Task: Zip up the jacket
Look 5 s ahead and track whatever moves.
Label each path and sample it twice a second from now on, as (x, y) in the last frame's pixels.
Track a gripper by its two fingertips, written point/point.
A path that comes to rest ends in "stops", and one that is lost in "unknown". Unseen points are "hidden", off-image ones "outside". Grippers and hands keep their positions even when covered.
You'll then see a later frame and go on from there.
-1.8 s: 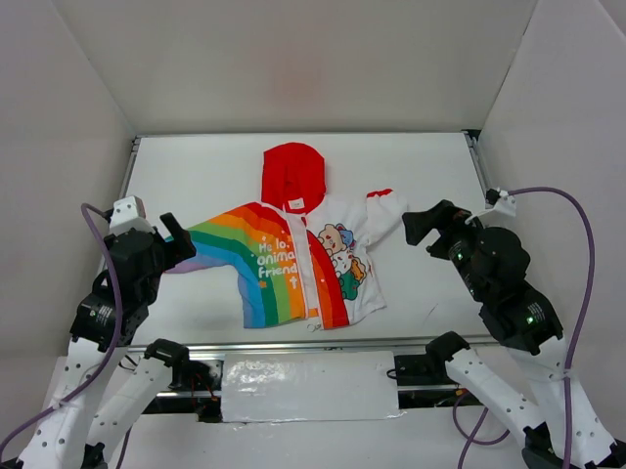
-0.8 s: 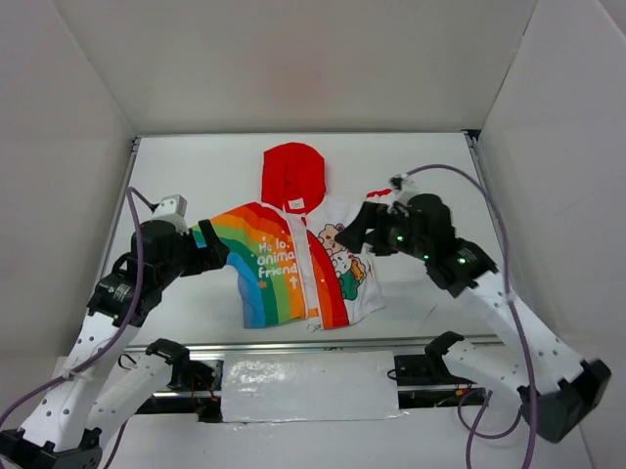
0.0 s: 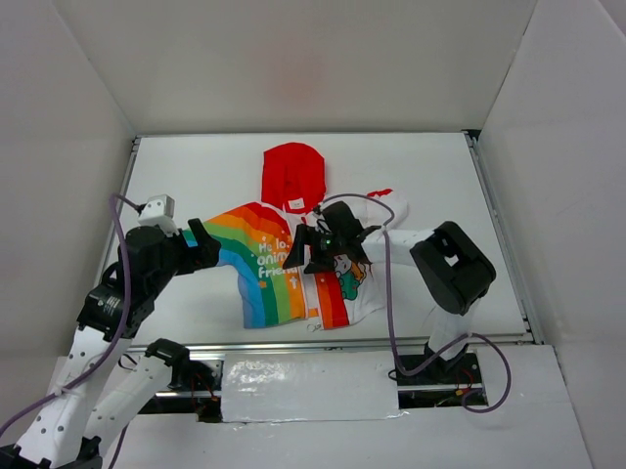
robot's left gripper: (184, 248)/(218, 242) (186, 247)/(219, 242) (186, 248)/(220, 243) (188, 249)/(221, 243) (187, 248)/(221, 244) (188, 249)/(221, 244) (222, 259)/(248, 257) (258, 282)/(269, 283) (264, 290)/(274, 291) (268, 293)/(277, 293) (272, 294)/(278, 294)
robot's right gripper: (284, 267)/(304, 272) (281, 266)/(299, 271) (283, 274)/(294, 278) (289, 288)/(300, 293) (288, 293)/(300, 297) (293, 301)/(293, 301) (286, 289)/(286, 289) (274, 274)/(274, 274) stops

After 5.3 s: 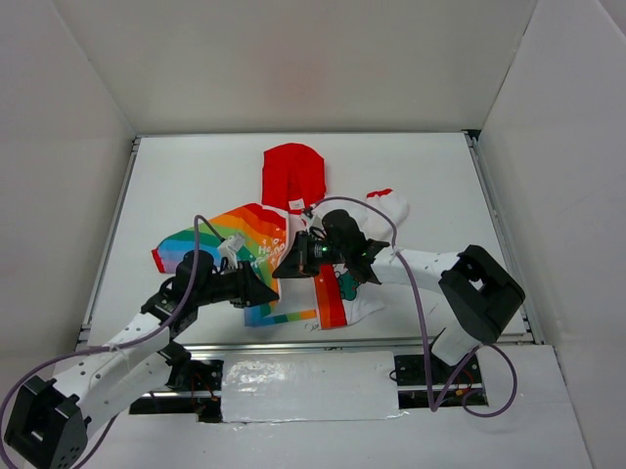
robot's left gripper: (274, 294)/(278, 295) (277, 294)/(277, 294) (279, 291)/(279, 291) (279, 290)/(279, 290) (277, 292)/(282, 292) (277, 295)/(283, 294) (279, 294)/(283, 294) (267, 293)/(273, 292) (256, 294)/(264, 293) stops
robot's right gripper: (274, 275)/(274, 275) (271, 275)/(278, 277) (277, 286)/(282, 287) (280, 287)/(280, 287) (282, 290)/(282, 290) (287, 286)/(287, 286) (285, 286)/(288, 287) (292, 289)/(299, 290) (301, 300)/(313, 301) (295, 300)/(307, 302) (292, 300)/(303, 302)

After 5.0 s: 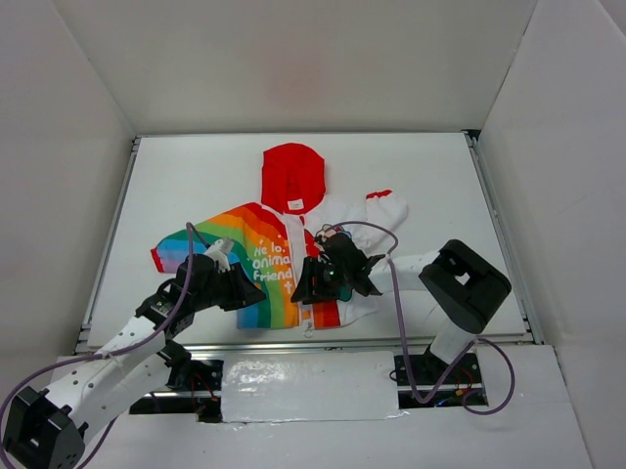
robot's left gripper: (257, 296)/(265, 295) (258, 297)/(266, 295) (258, 297)/(266, 295) (259, 298)/(267, 296) (271, 310)/(276, 310) (273, 311)/(280, 311) (274, 313)/(282, 313) (276, 315)/(283, 315) (275, 313)/(285, 313) (276, 312)/(284, 312) (277, 311)/(280, 311)
robot's right gripper: (292, 300)/(303, 302) (292, 304)/(298, 306) (288, 305)/(293, 307) (292, 307)/(292, 307) (288, 298)/(288, 298) (286, 299)/(286, 299) (283, 299)/(283, 299) stops

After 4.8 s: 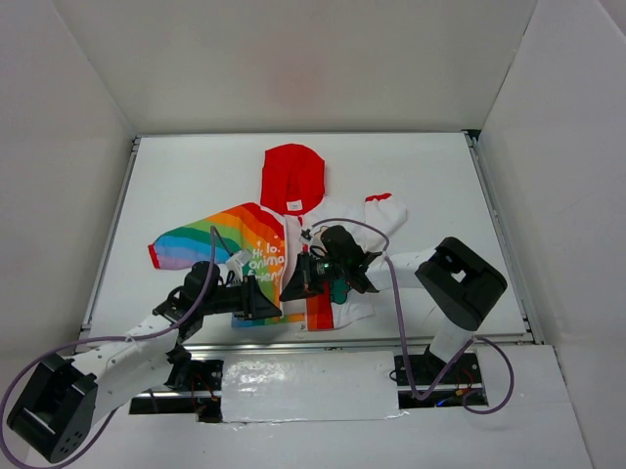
robot's left gripper: (277, 311)/(281, 311) (278, 312)/(278, 312) (280, 310)/(280, 310) (280, 304)/(280, 304) (273, 297)/(273, 297) (269, 302)/(269, 302) (269, 303)/(269, 303) (268, 304)/(268, 304) (271, 301)/(271, 301) (278, 284)/(278, 284) (277, 283)/(277, 283)
robot's right gripper: (280, 299)/(280, 299) (281, 299)/(281, 299) (275, 299)/(284, 303) (291, 294)/(303, 296) (309, 306)/(324, 304) (307, 315)/(321, 311) (312, 325)/(324, 323) (313, 327)/(313, 327) (311, 322)/(311, 322) (304, 305)/(304, 305) (307, 276)/(307, 276)

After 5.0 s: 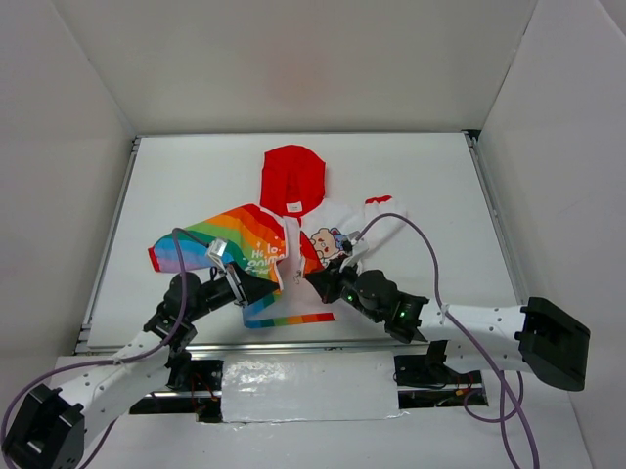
robot's left gripper: (277, 283)/(277, 283) (275, 280)/(275, 280) (273, 276)/(273, 276) (274, 271)/(274, 271) (275, 275)/(275, 275) (275, 278)/(275, 278) (276, 281)/(276, 281) (275, 280)/(275, 280) (274, 277)/(274, 277) stops
robot's right gripper: (307, 274)/(307, 274) (301, 257)/(301, 257) (300, 268)/(300, 268) (298, 291)/(298, 291) (296, 292)/(296, 292) (293, 288)/(293, 288) stops

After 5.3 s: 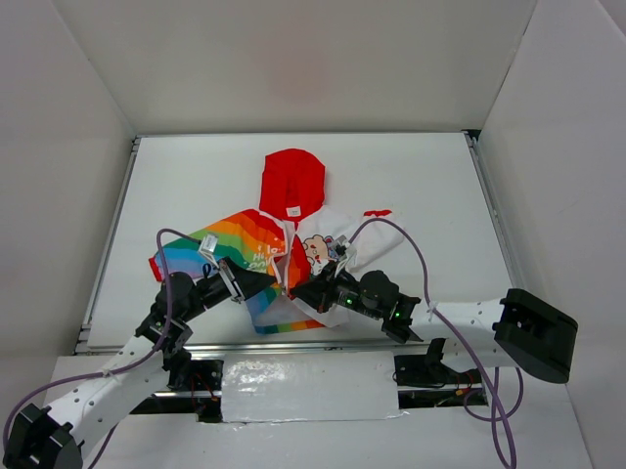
robot's left gripper: (274, 277)/(274, 277) (275, 278)/(275, 278) (275, 279)/(275, 279) (276, 278)/(276, 278) (276, 282)/(276, 282) (282, 292)/(282, 292) (281, 297)/(281, 297) (284, 302)/(284, 302) stops
robot's right gripper: (291, 288)/(291, 288) (292, 287)/(292, 287) (291, 285)/(291, 285) (290, 282)/(290, 282) (291, 282)/(291, 282) (293, 287)/(293, 287) (292, 294)/(292, 294) (291, 299)/(292, 299) (282, 295)/(288, 292) (275, 295)/(295, 287) (287, 297)/(308, 290)

